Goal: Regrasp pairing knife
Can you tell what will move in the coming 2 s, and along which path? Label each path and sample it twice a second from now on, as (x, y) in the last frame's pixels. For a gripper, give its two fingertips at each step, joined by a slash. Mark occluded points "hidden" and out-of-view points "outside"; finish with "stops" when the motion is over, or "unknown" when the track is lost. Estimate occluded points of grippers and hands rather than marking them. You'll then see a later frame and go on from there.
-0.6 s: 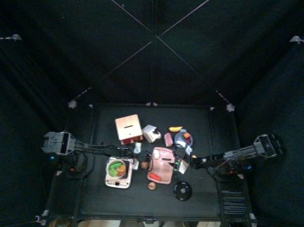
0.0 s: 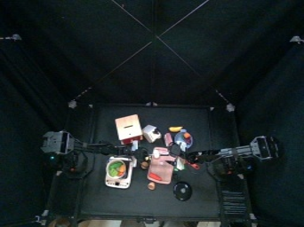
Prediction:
robot's right gripper: (166, 161)/(168, 150) (163, 161)/(165, 150) (163, 158)/(164, 151) (163, 156)/(164, 152) (164, 155)/(165, 151)

